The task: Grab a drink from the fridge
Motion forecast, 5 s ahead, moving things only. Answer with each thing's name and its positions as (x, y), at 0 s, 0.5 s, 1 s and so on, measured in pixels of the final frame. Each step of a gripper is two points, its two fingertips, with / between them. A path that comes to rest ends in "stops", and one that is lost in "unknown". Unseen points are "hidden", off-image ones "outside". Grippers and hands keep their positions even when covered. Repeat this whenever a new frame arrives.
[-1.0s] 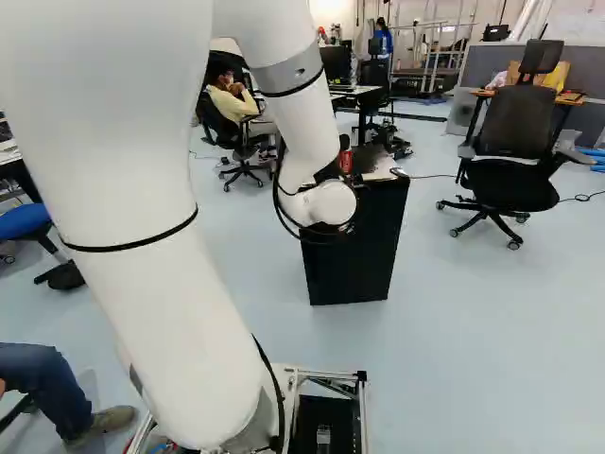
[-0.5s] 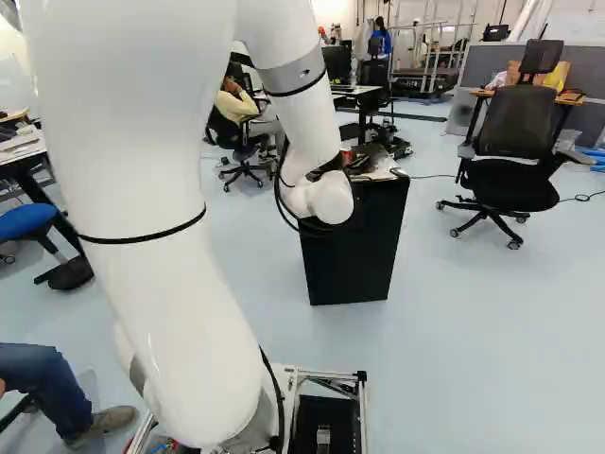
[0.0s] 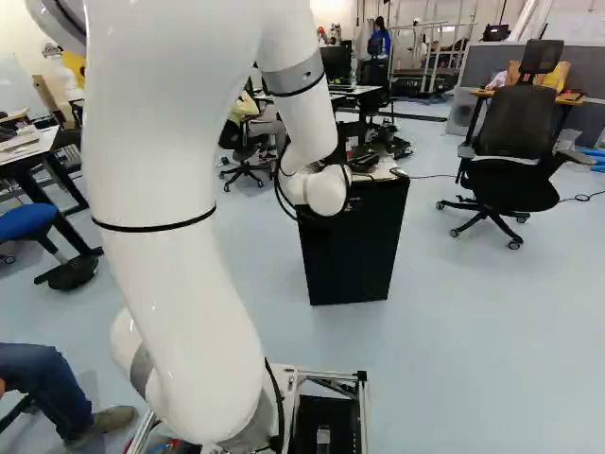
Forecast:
black robot gripper: (333, 150)/(373, 153) (334, 150)/(374, 156) (334, 152)/(373, 159) (333, 154)/(371, 163) (333, 156)/(369, 165) (334, 155)/(368, 163) (335, 154)/(365, 161) (341, 153)/(358, 157) (341, 152)/(358, 155) (341, 149)/(359, 152) (341, 146)/(359, 149)

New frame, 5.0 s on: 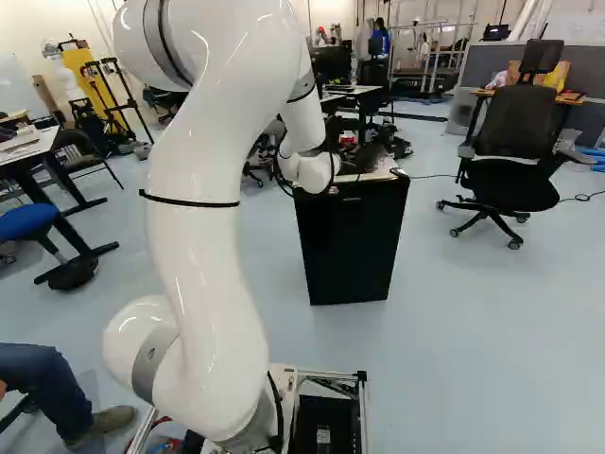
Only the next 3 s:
red soda can: (347, 150) (343, 150) (333, 153) (317, 164) (301, 174) (290, 188) (281, 200)
black robot gripper: (341, 146)/(359, 149) (337, 147)/(355, 149) (327, 149)/(345, 152) (311, 159)/(329, 162) (294, 169)/(314, 172) (282, 183)/(303, 187) (273, 194)/(294, 199)

